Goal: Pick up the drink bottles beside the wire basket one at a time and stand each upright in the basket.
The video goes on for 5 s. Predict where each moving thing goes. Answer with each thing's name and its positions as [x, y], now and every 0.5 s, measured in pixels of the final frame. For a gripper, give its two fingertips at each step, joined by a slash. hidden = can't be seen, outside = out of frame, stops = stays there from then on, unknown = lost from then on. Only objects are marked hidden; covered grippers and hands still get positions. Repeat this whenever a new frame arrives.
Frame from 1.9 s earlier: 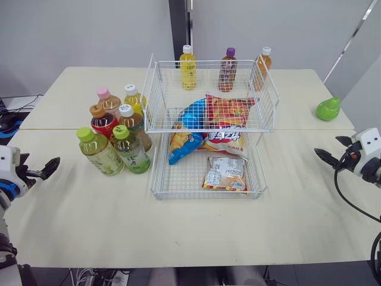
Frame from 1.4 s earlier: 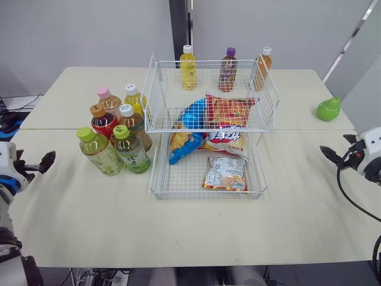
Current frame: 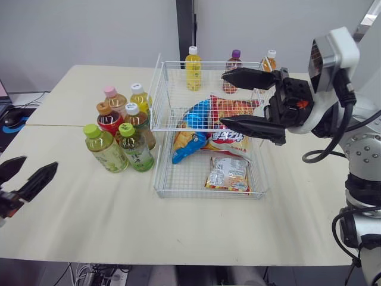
pale green plum drink bottle: [106, 150] [106, 150] [106, 150] [74, 127] [40, 92] [127, 19] [241, 39] [240, 46] [239, 52] [238, 58] [240, 60]
left gripper: [27, 157]/[58, 162] [74, 123]/[104, 129] [89, 123]/[110, 127] [55, 91]/[73, 95] [16, 39]/[32, 45] outside [258, 0]/[266, 0] outside outside outside outside
right gripper: [219, 120]/[221, 76] [213, 123]/[215, 78] [211, 123]/[215, 76] [212, 112]/[217, 69] [211, 98]/[218, 58] [246, 61]/[267, 24] [268, 80]/[295, 52] [263, 81]/[288, 50] [258, 81]/[280, 49] [252, 82]/[273, 48] [241, 95]/[254, 60]

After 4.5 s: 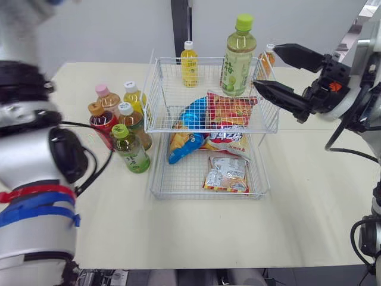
pale green plum drink bottle: [238, 58] [240, 60] [243, 61] [244, 61] [244, 60] [245, 60] [247, 60] [246, 58] [245, 57] stops
red bottle with orange cap: [107, 127] [110, 126] [114, 125] [114, 125] [113, 124] [98, 98] [61, 35] [124, 43] [186, 52] [213, 56] [214, 56]
peach drink bottle with pink cap: [111, 108] [115, 107] [119, 106] [119, 106] [118, 106] [119, 105] [121, 104] [120, 104] [118, 104] stops
green tea bottle with green cap: [130, 150] [134, 148] [137, 147] [137, 147] [136, 147] [138, 147] [139, 145] [138, 146] stops
amber tea bottle with dark green label and white cap: [135, 127] [138, 126] [141, 125] [141, 125] [140, 125] [142, 125] [143, 124] [142, 124] stops
yellow bottle with white cap: [136, 105] [140, 104] [143, 104] [143, 104] [142, 104] [144, 103] [145, 102] [144, 102] stops
left gripper: outside outside [49, 123]/[82, 127] [71, 112]/[101, 116] [97, 100]/[118, 103] [86, 71]/[99, 72] [43, 0]/[58, 0] [115, 5]/[130, 9] [187, 9]/[201, 17] [217, 9]/[237, 23] [168, 3]/[192, 10]
right gripper: [252, 82]/[273, 48] [241, 95]/[254, 60] [229, 108]/[234, 72] [224, 114]/[228, 75] [225, 114]/[231, 73] [230, 103]/[240, 64] [240, 80]/[258, 43] [241, 82]/[260, 45] [242, 83]/[263, 47] [244, 82]/[268, 47] [247, 81]/[270, 47]

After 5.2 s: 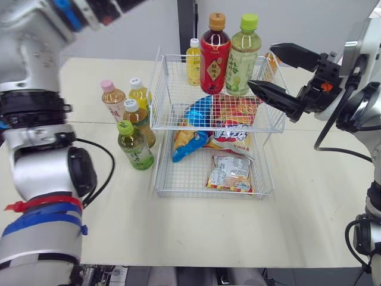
peach drink bottle with pink cap: [117, 104] [118, 104] [118, 104] [117, 104] [117, 104] [113, 104] [107, 104] [135, 58] [169, 20] [186, 52] [185, 53]
left gripper: [134, 0]/[160, 0] [88, 68]/[115, 69] [41, 135]/[70, 137] [80, 94]/[107, 96] [99, 84]/[125, 84] [100, 80]/[122, 81] [92, 76]/[108, 78] outside outside [188, 8]/[202, 19] [165, 13]/[186, 26]
right gripper: [247, 82]/[270, 47] [236, 97]/[249, 59] [224, 111]/[229, 71] [220, 108]/[229, 68] [225, 104]/[239, 64] [228, 101]/[244, 61] [228, 99]/[246, 60] [240, 88]/[261, 49] [253, 75]/[278, 38] [258, 71]/[287, 37] [255, 77]/[282, 42]

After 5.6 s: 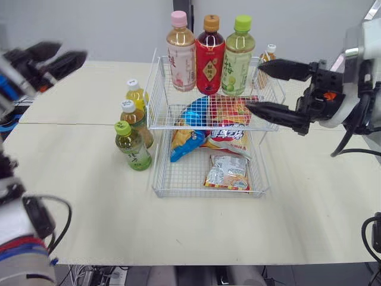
green tea bottle with green cap: [133, 147] [138, 145] [137, 145] [137, 146] [130, 148] [163, 115] [206, 75] [230, 65] [243, 77] stops
left gripper: [61, 44]/[87, 53] [43, 161]/[69, 167] [94, 135]/[120, 146] [132, 118]/[151, 128] [125, 118]/[138, 124] [165, 78]/[176, 85] [218, 27]/[228, 37] [248, 13]/[260, 30] [263, 23]/[280, 51] [192, 0]/[210, 0] [167, 35]/[188, 38]
right gripper: [245, 105]/[257, 66] [242, 126]/[242, 88] [236, 123]/[239, 85] [234, 121]/[238, 82] [235, 120]/[239, 82] [248, 111]/[260, 73] [265, 99]/[286, 63] [275, 93]/[301, 58] [280, 91]/[309, 57] [282, 85]/[308, 49] [264, 94]/[284, 57]

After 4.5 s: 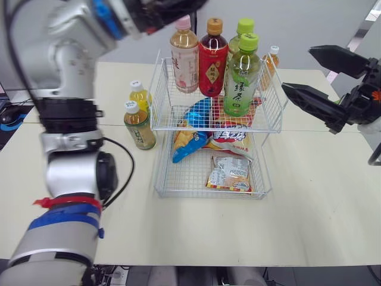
amber tea bottle with dark green label and white cap: [140, 126] [140, 126] [140, 126] [140, 126] [129, 115] [118, 104] [124, 68] [163, 40] [198, 72] [200, 76] [199, 76]
left gripper: [192, 0]/[210, 0] [167, 35]/[188, 38] [142, 69]/[166, 76] [117, 104]/[143, 114] [113, 88]/[134, 97] [109, 72]/[125, 79] [113, 38]/[127, 41] [155, 6]/[169, 12] [209, 28]/[220, 41] [201, 29]/[219, 50] [126, 5]/[146, 10]
right gripper: [282, 85]/[308, 49] [264, 94]/[284, 57] [246, 102]/[260, 64] [229, 111]/[236, 71] [232, 105]/[242, 66] [235, 98]/[247, 60] [240, 89]/[254, 50] [244, 82]/[261, 41] [243, 87]/[261, 45] [244, 88]/[261, 47] [246, 89]/[261, 47]

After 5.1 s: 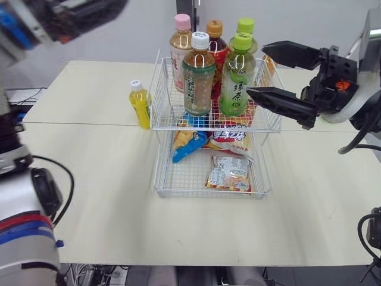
yellow bottle with white cap: [142, 104] [142, 104] [142, 104] [142, 104] [142, 104] [142, 104] [142, 104] [142, 104] [142, 104] [139, 104] [130, 68]
left gripper: [108, 0]/[129, 0] [81, 73]/[107, 75] [64, 127]/[94, 131] [86, 109]/[115, 114] [99, 101]/[127, 107] [112, 93]/[138, 100] [125, 85]/[148, 92] [130, 83]/[154, 88] [134, 80]/[150, 83] [129, 78]/[145, 81] outside
right gripper: [246, 89]/[261, 47] [232, 103]/[242, 62] [221, 113]/[227, 73] [222, 111]/[231, 69] [227, 108]/[237, 66] [231, 104]/[243, 62] [232, 98]/[244, 50] [235, 95]/[247, 40] [236, 93]/[249, 37] [236, 91]/[249, 36] [234, 87]/[247, 35]

